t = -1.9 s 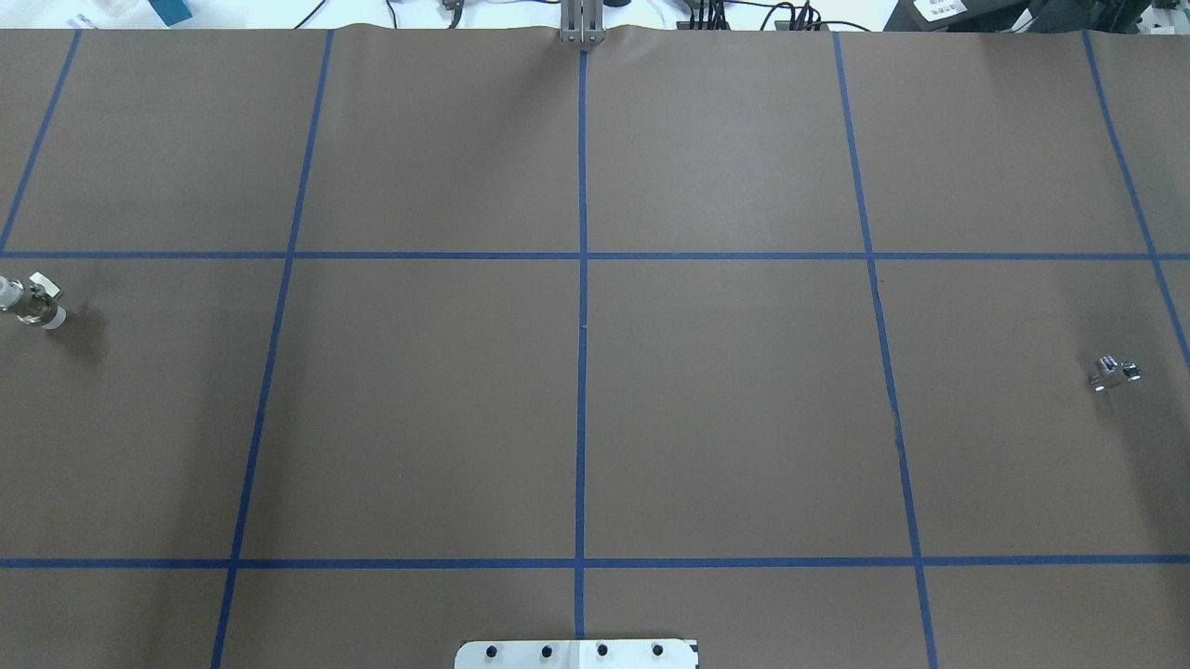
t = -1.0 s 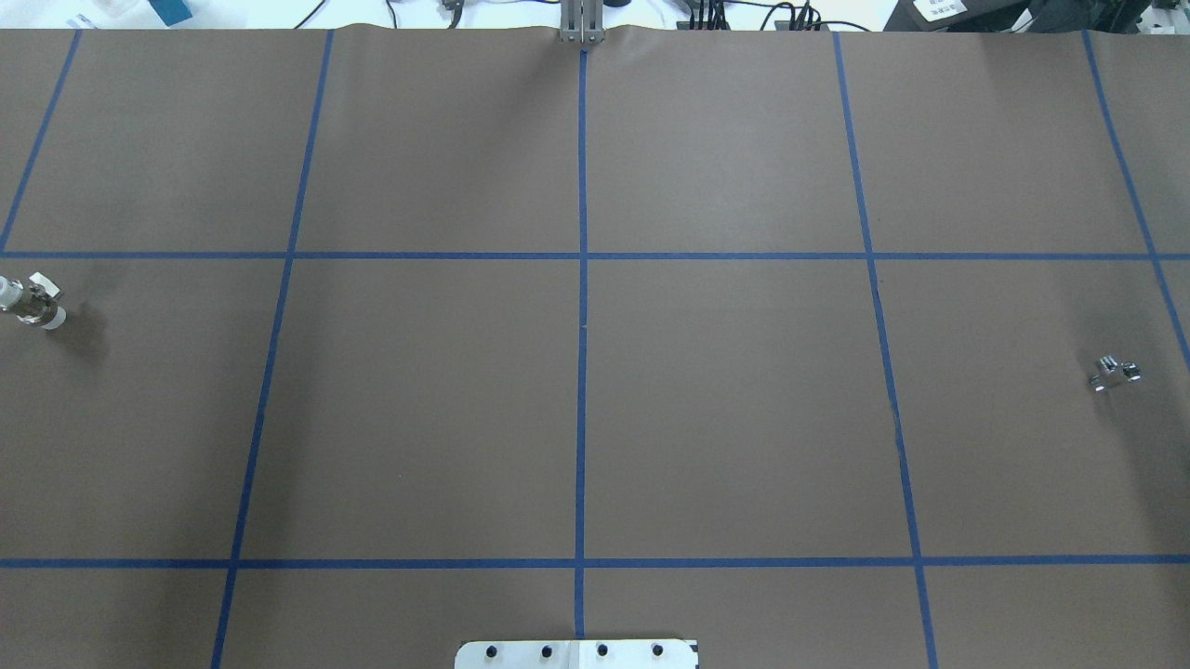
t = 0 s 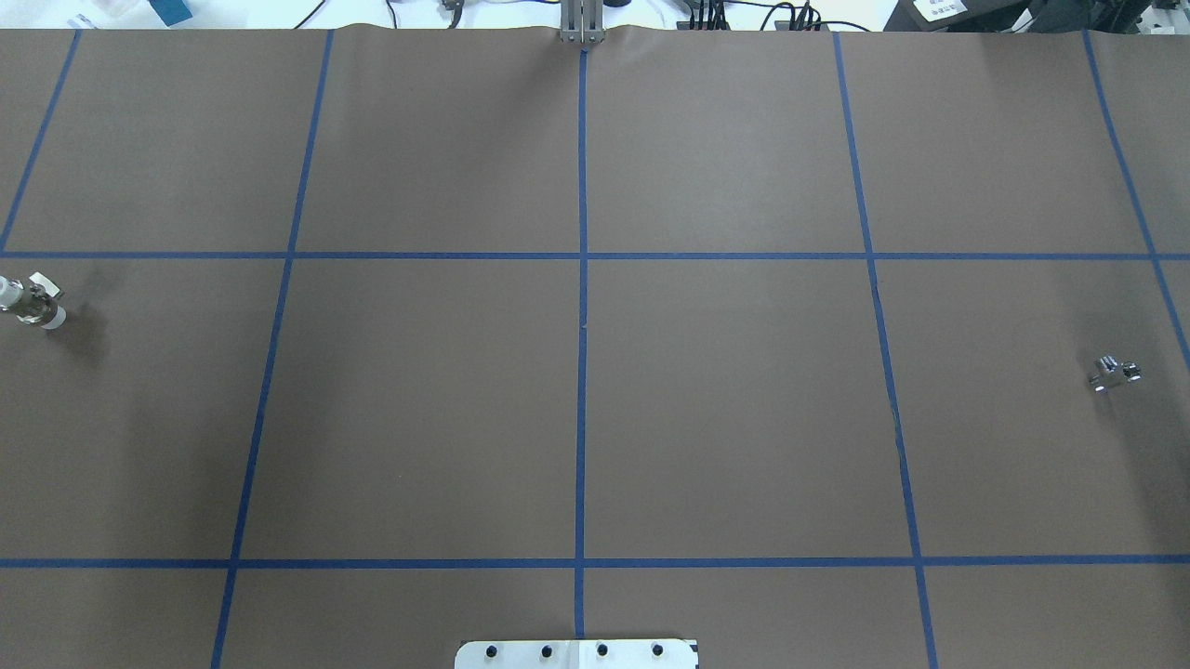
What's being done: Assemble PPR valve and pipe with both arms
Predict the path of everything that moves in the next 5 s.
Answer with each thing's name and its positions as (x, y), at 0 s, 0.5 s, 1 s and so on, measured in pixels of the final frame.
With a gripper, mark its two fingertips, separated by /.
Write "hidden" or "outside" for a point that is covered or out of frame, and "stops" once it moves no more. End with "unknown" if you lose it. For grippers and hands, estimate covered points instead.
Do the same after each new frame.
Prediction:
white PPR valve: (32, 303) (32, 303) (32, 303) (32, 303) (32, 303) (32, 303) (32, 303) (41, 294) (51, 285) (61, 275) (197, 262)
robot's left gripper: outside outside outside/(5, 309) outside/(27, 322) outside/(35, 331) outside/(39, 328) outside/(40, 326) outside/(35, 322) (6, 300)/(33, 316) (34, 276)/(61, 289) (175, 262)/(204, 269)

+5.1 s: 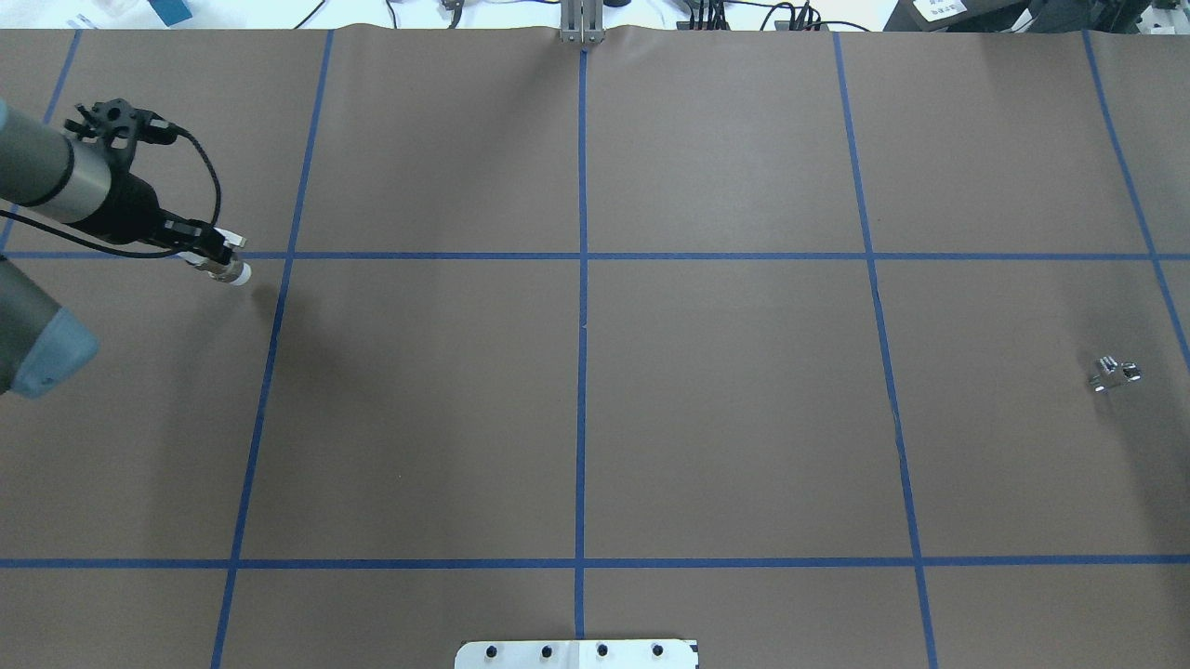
white PPR valve: (218, 260) (379, 269) (505, 294) (539, 300) (573, 306) (586, 308) stops
robot's left gripper: (198, 262)/(227, 268) (372, 272)/(405, 274) (496, 296)/(532, 295) (571, 304)/(606, 302) (570, 307)/(604, 307) (560, 309)/(602, 310) (550, 298)/(619, 300) (479, 271)/(557, 281) (193, 210)/(275, 243) outside outside

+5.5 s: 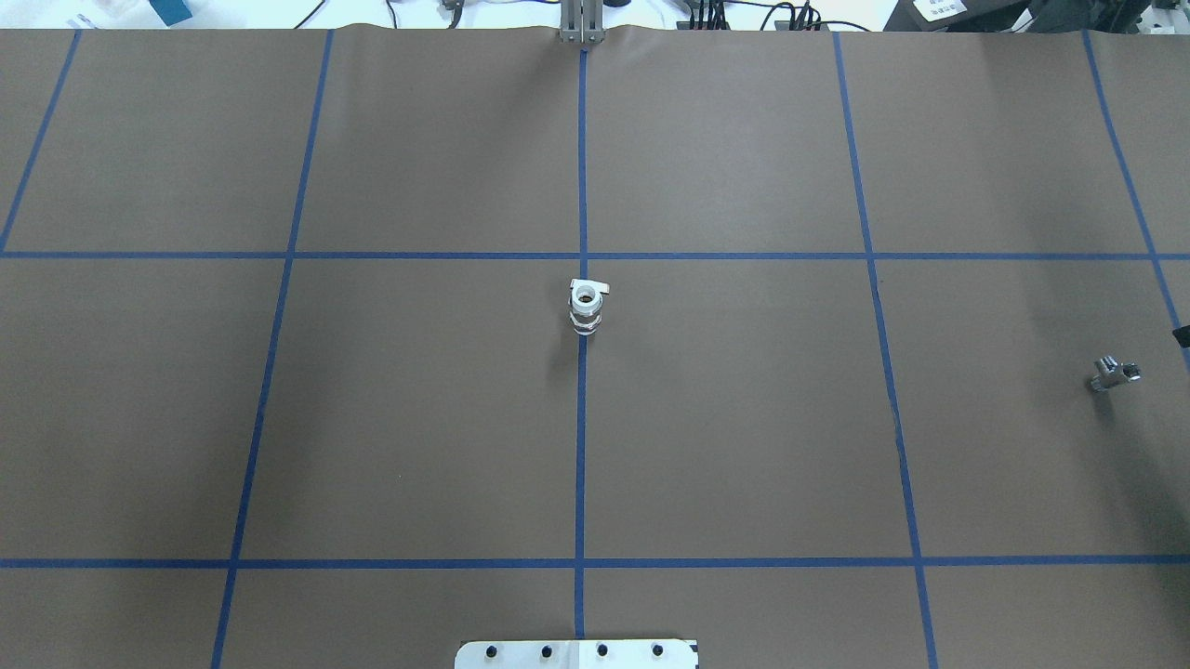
chrome pipe fitting: (1112, 374) (1112, 374) (1112, 374) (1112, 374) (1112, 374) (1091, 352) (1029, 293) (935, 257) (810, 266) (695, 276) (632, 284)
robot's right gripper: (1177, 341)/outside (1120, 365)/(1177, 339) (1102, 379)/(1152, 356) (1098, 384)/(1136, 366) (1109, 385)/(1125, 377) (1089, 366)/(1105, 358) (1029, 308)/(1045, 300) (931, 243)/(951, 240) (789, 252)/(811, 256) (682, 275)/(703, 284) (616, 284)/(638, 294)

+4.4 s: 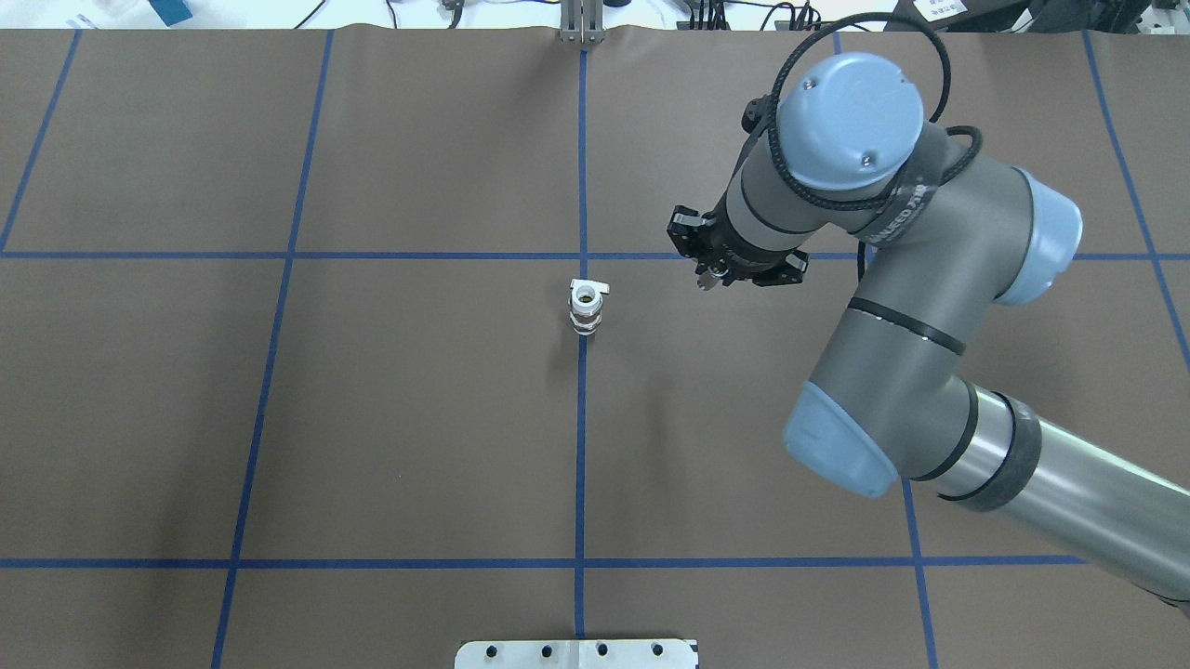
chrome pipe fitting: (714, 273) (640, 284) (603, 283) (584, 280) (585, 274) (586, 271) (586, 272) (586, 277) stops
robot's right gripper: (702, 270)/(724, 278) (626, 282)/(647, 292) (584, 279)/(605, 289) (573, 276)/(594, 285) (574, 269)/(595, 278) (575, 266)/(596, 275) (574, 267)/(595, 276) (572, 269)/(593, 278) (572, 279)/(593, 288) stops

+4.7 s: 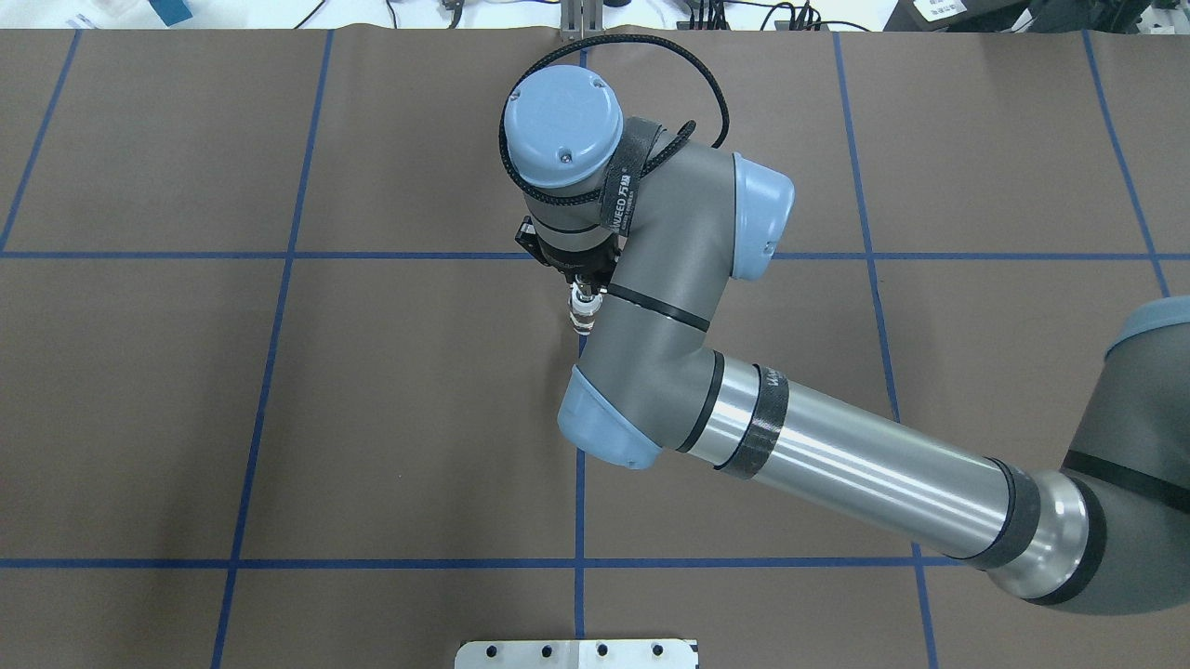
robot's right gripper: (574, 280)/(595, 288) (573, 284)/(594, 292) (572, 287)/(593, 294) (562, 284)/(597, 295) (540, 265)/(611, 289) (590, 207)/(666, 228) (755, 175)/(835, 180) (968, 179)/(1049, 167) (1150, 243)/outside outside outside

